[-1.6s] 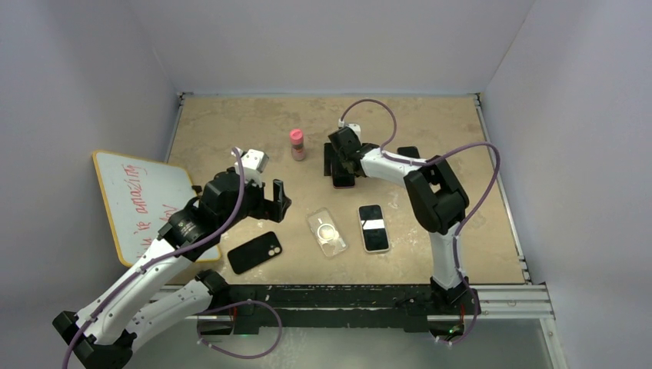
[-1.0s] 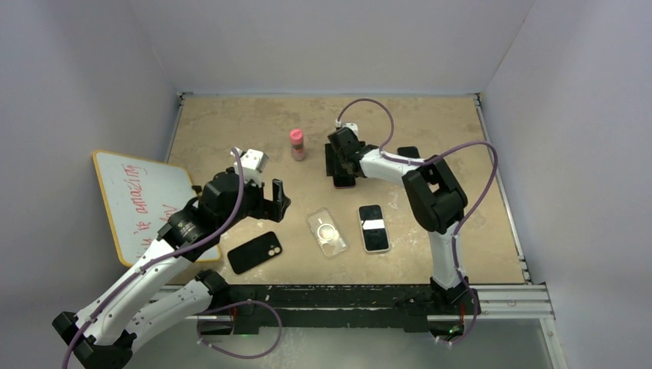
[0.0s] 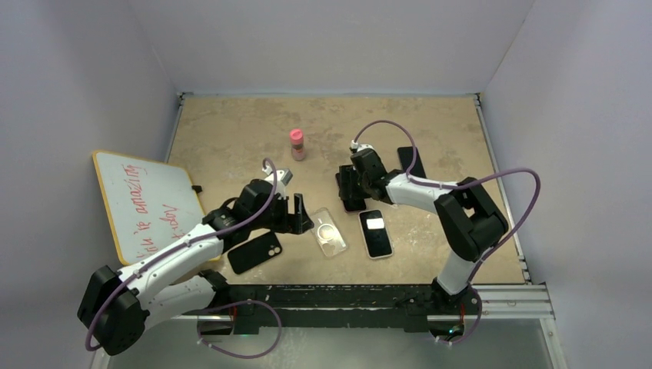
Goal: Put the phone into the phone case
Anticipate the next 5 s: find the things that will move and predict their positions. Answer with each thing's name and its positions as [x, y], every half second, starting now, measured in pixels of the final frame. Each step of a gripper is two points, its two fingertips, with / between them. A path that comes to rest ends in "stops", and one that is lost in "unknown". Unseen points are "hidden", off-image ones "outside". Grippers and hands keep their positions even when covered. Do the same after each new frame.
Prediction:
black phone with purple edge: [350, 192] [339, 205] [328, 219] [321, 229] [324, 230] [325, 231] [325, 231] [323, 231] [320, 232] stops
robot's left gripper: [291, 221]/[312, 224] [287, 219]/[312, 220] [279, 199]/[305, 201] [275, 203]/[302, 205] [277, 205]/[302, 208] [275, 208]/[301, 210] [286, 224]/[308, 224] [303, 236]/[319, 234] [306, 233]/[315, 233] [306, 237]/[310, 236] [301, 225]/[310, 224]
robot's right gripper: [342, 193]/[360, 191] [334, 194]/[352, 192] [319, 217]/[336, 213] [314, 231]/[331, 226] [315, 232]/[333, 227] [312, 230]/[334, 223] [322, 223]/[340, 219] [327, 232]/[342, 228] [324, 238]/[330, 237] [327, 237]/[331, 237] [325, 228]/[332, 228]

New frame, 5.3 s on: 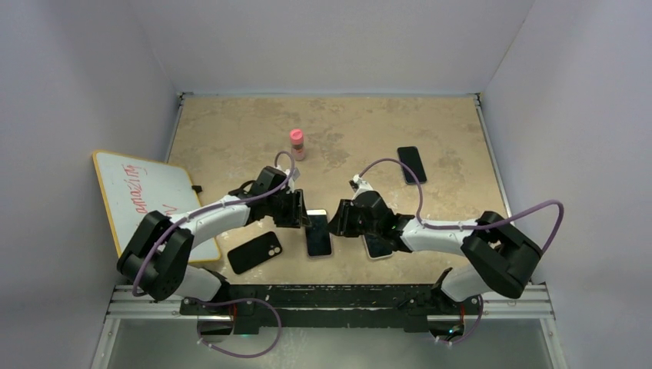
robot's left gripper: [301, 225]/[310, 224] [301, 228]/[310, 228] [301, 230]/[307, 230] [301, 237]/[307, 236] [301, 241]/[308, 240] [302, 241]/[308, 240] [302, 241]/[307, 240] [301, 241]/[307, 240] [304, 241]/[309, 240] [305, 240]/[310, 239] [304, 220]/[319, 219]
robot's right gripper: [326, 228]/[333, 228] [325, 225]/[327, 226] [317, 225]/[326, 226] [316, 230]/[325, 233] [314, 226]/[321, 230] [315, 227]/[320, 230] [315, 226]/[319, 229] [315, 226]/[319, 230] [312, 233]/[316, 237] [317, 238]/[318, 238] [320, 223]/[320, 223]

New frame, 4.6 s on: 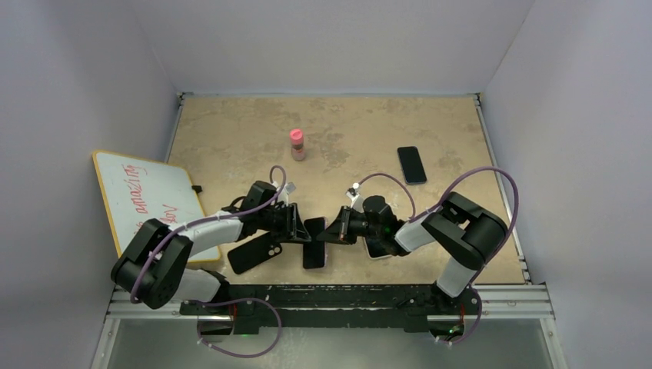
black phone with purple edge: [314, 243] [318, 233] [322, 224] [326, 214] [327, 213] [331, 210] [332, 205] [331, 205] [331, 213] [330, 220] [329, 223]
clear phone case: [315, 243] [318, 233] [322, 224] [326, 214] [327, 213] [331, 210] [332, 205] [331, 205] [331, 213] [330, 220] [329, 223]
robot's left gripper: [305, 240]/[311, 239] [303, 211]/[320, 211] [305, 205]/[317, 211] [318, 213]/[319, 219] [319, 218]/[319, 219] [318, 212]/[318, 217] [320, 213]/[318, 218] [322, 216]/[322, 217] [317, 210]/[320, 214] [317, 201]/[320, 205] [318, 200]/[319, 201]
robot's right gripper: [318, 238]/[318, 238] [323, 218]/[323, 218] [333, 208]/[333, 208] [331, 208]/[330, 208] [332, 209]/[332, 209] [337, 203]/[337, 202] [338, 196]/[338, 196] [337, 195]/[336, 194] [335, 199]/[335, 199] [335, 211]/[335, 211] [333, 216]/[333, 216]

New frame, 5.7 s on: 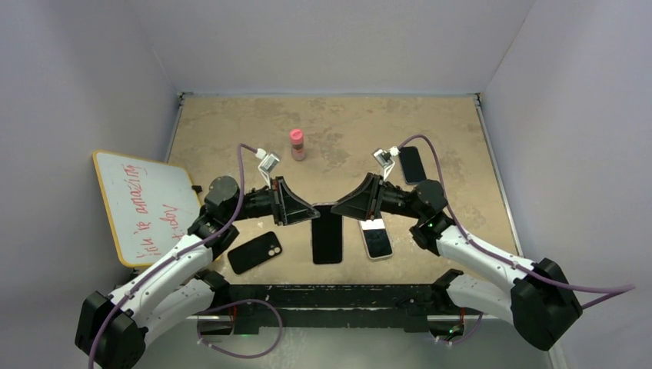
black phone with purple edge: [327, 234] [327, 234] [331, 231] [333, 227] [334, 223] [333, 210] [334, 200] [337, 188] [338, 182] stops
clear phone case: [327, 234] [327, 234] [331, 231] [333, 227] [334, 223] [334, 210] [335, 200] [337, 188] [338, 182] stops
robot's left gripper: [319, 211]/[320, 213] [319, 211]/[320, 211] [321, 210]/[322, 210] [323, 204]/[324, 204] [310, 191]/[319, 196] [289, 199]/[309, 211] [283, 199]/[304, 213] [281, 197]/[302, 211] [277, 195]/[299, 209] stops
robot's right gripper: [331, 207]/[331, 205] [330, 204]/[330, 204] [332, 209]/[334, 204] [335, 217]/[335, 217] [336, 218]/[336, 218] [332, 196]/[333, 196] [336, 191]/[337, 191] [340, 172]/[347, 175] [362, 153]/[387, 156] [401, 155]/[426, 159] [406, 155]/[431, 160]

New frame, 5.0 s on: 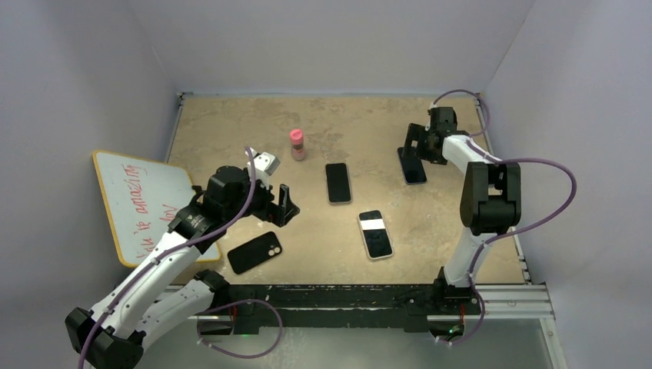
black phone case: [255, 252] [255, 252] [255, 252] [255, 252] [255, 252] [255, 252] [275, 247] [300, 242] stops
black phone with blue edge: [412, 165] [412, 165] [412, 165] [412, 167] [406, 174] [401, 182] [401, 183] [401, 184] [400, 184] [393, 178] [383, 176]
robot's left gripper: [275, 196]/[298, 209] [275, 196]/[298, 209] [275, 197]/[298, 209] [280, 205]/[303, 211] [277, 235]/[300, 231] [276, 239]/[296, 235] [289, 240]/[290, 240] [320, 244]/[324, 246] [295, 241]/[310, 242] [282, 250]/[294, 250] [286, 246]/[295, 246]
robot's right gripper: [406, 155]/[431, 161] [405, 160]/[430, 164] [401, 162]/[424, 163] [401, 164]/[420, 166] [394, 172]/[413, 176] [391, 177]/[410, 181] [392, 179]/[410, 184] [392, 179]/[410, 184] [391, 180]/[409, 184] [384, 175]/[403, 178] [373, 170]/[392, 172]

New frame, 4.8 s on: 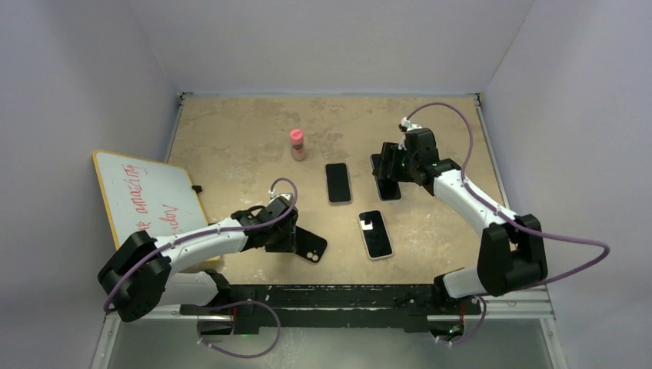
black phone with blue edge: [385, 176] [378, 176] [353, 191] [324, 214] [303, 232] [305, 234] stops
robot's left gripper: [285, 248]/[294, 248] [294, 228]/[302, 228] [288, 201]/[311, 202] [262, 183]/[292, 181] [230, 172]/[263, 169] [230, 187]/[263, 185] [234, 190]/[266, 187] [251, 207]/[278, 204] [255, 210]/[281, 206] stops
robot's right gripper: [376, 172]/[395, 174] [368, 172]/[386, 173] [344, 186]/[362, 186] [311, 212]/[328, 207] [294, 232]/[311, 225] [294, 235]/[312, 228] stops

